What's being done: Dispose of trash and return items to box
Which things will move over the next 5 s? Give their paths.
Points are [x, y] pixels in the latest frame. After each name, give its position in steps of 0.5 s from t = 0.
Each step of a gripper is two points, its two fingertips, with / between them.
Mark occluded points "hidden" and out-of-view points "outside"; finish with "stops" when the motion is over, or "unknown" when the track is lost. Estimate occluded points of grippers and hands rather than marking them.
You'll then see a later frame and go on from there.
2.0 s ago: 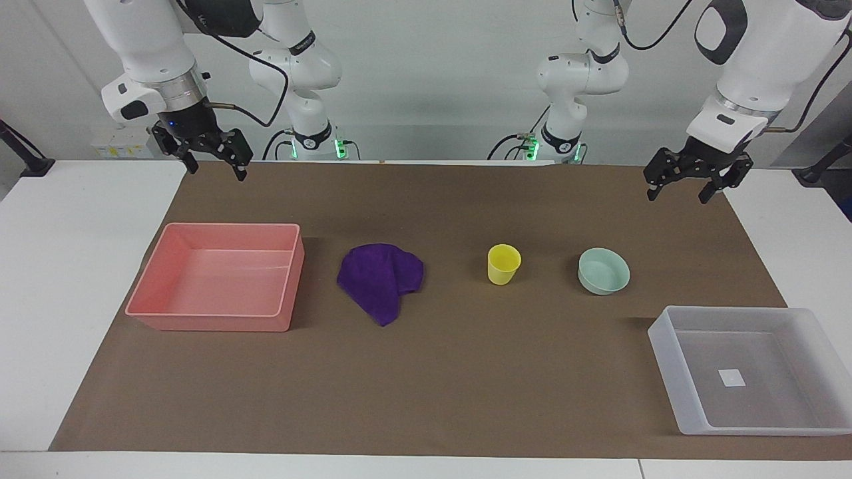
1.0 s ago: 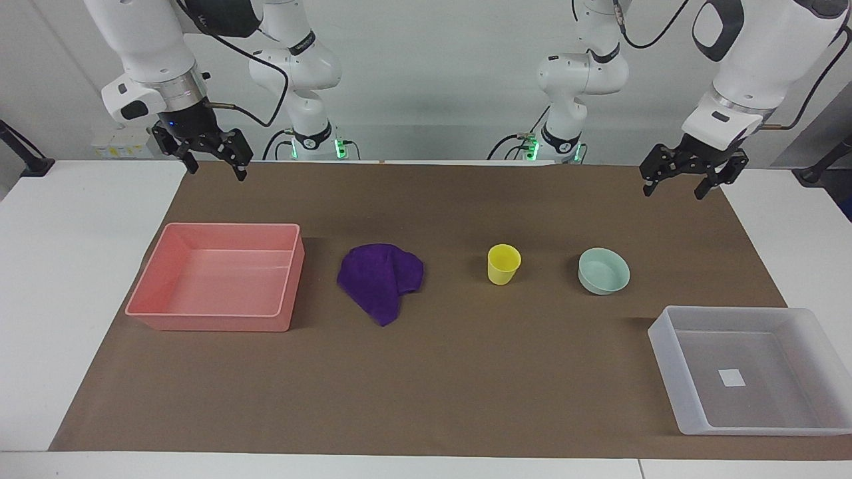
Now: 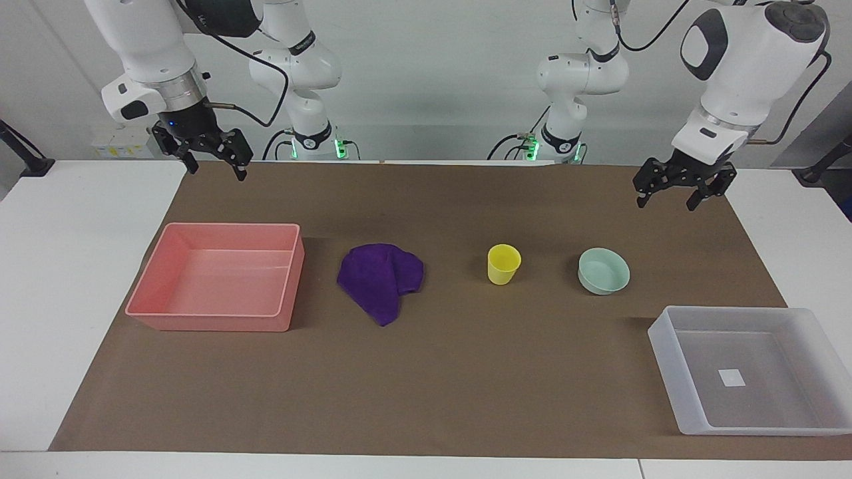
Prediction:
mint green bowl: [603, 271] [603, 271] [603, 271] [602, 272] [600, 272] [639, 271] [714, 317] [740, 357] [738, 370] stops
robot's left gripper: [644, 204]/[690, 206] [619, 238]/[660, 240] [605, 267]/[642, 268] [604, 275]/[632, 276] [620, 277]/[621, 277] [660, 272]/[661, 272] [738, 314]/[739, 314] [767, 364]/[768, 364] [755, 372]/[756, 371] [751, 372]/[758, 371] [756, 363]/[794, 359]
robot's right gripper: [196, 171]/[241, 177] [196, 171]/[241, 177] [196, 171]/[241, 177] [196, 170]/[241, 177] [211, 184]/[255, 189] [270, 220]/[313, 222] [329, 259]/[369, 259] [357, 271]/[394, 269] [359, 268]/[394, 265] [367, 267]/[384, 267] [370, 256]/[371, 256]

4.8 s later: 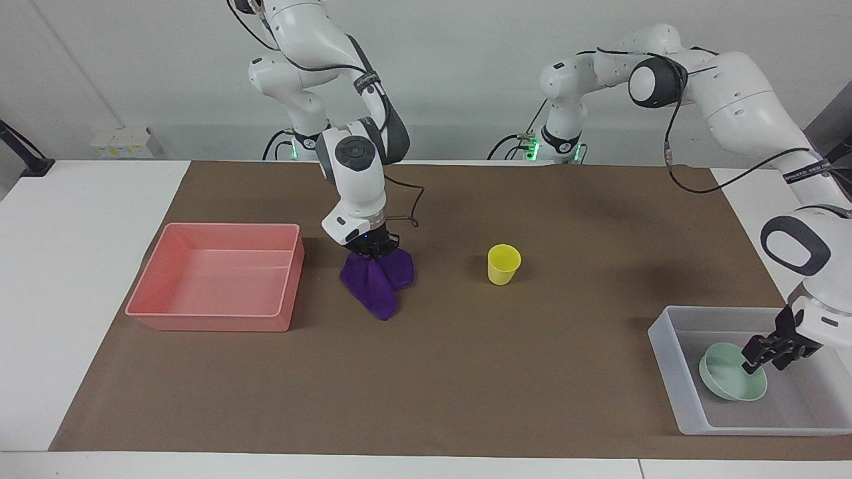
purple cloth: [377, 278] [361, 264] [306, 248] [219, 240] [208, 253] [224, 273] [231, 281] stops
yellow cup: [503, 263] [503, 263] [503, 263] [503, 263] [503, 263] [504, 263] [507, 266] [526, 272] [607, 280] [691, 297] [730, 331]
robot's left gripper: [750, 371]/[775, 368] [742, 333]/[786, 331] [658, 275]/[702, 276] [560, 263]/[601, 264] [509, 263]/[547, 265] [510, 267]/[533, 268] [520, 268]/[521, 268] [532, 272]/[534, 272] [626, 280]/[628, 280] [719, 290]/[721, 290] [758, 331]/[760, 331]
robot's right gripper: [373, 262]/[375, 262] [351, 241]/[352, 241] [292, 222]/[294, 222] [198, 213]/[199, 213] [189, 227]/[191, 227] [210, 254]/[212, 254] [221, 268]/[223, 268] [207, 269]/[235, 272] [221, 250]/[260, 256] [238, 219]/[280, 225] [214, 175]/[261, 181]

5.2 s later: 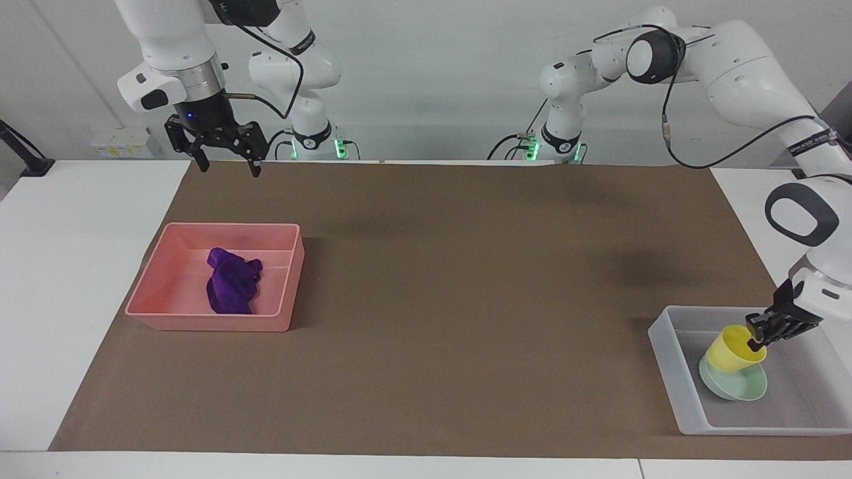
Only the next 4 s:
robot's left gripper: [756, 348]/[757, 347] [761, 355]/[763, 355] [754, 358]/[757, 358] [751, 349]/[782, 348] [701, 286]/[747, 289] [669, 241]/[717, 247] [660, 207]/[709, 213] [659, 194]/[707, 198] [661, 197]/[708, 200]

